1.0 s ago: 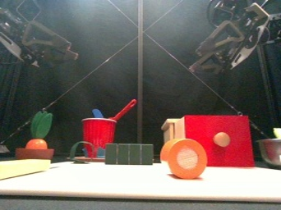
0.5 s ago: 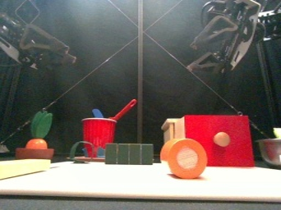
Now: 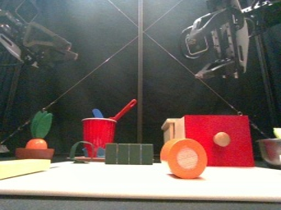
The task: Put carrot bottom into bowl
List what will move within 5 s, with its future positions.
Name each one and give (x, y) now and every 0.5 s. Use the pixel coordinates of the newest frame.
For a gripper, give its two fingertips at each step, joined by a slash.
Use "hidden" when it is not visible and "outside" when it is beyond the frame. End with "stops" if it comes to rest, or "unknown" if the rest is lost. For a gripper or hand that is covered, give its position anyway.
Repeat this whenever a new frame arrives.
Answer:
orange toy carrot piece: (184, 158) (184, 158) (184, 158) (184, 158) (184, 158) (201, 133) (218, 108) (269, 100) (272, 121) hidden hidden
left gripper: (70, 46)/(77, 57) (73, 50)/(79, 61) (72, 54)/(78, 64) (72, 58)/(77, 67) (71, 61)/(76, 70) (71, 65)/(75, 73) (70, 68)/(74, 76) (72, 67)/(76, 75) stops
right gripper: (190, 42)/(196, 76) (203, 62)/(224, 89) (186, 92)/(223, 116) (169, 122)/(222, 143) (152, 152)/(221, 170) (179, 129)/(231, 142) (206, 106)/(241, 113) (268, 100)/(279, 99) (273, 122)/(279, 120) (267, 135)/(279, 135) (249, 119)/(279, 130)

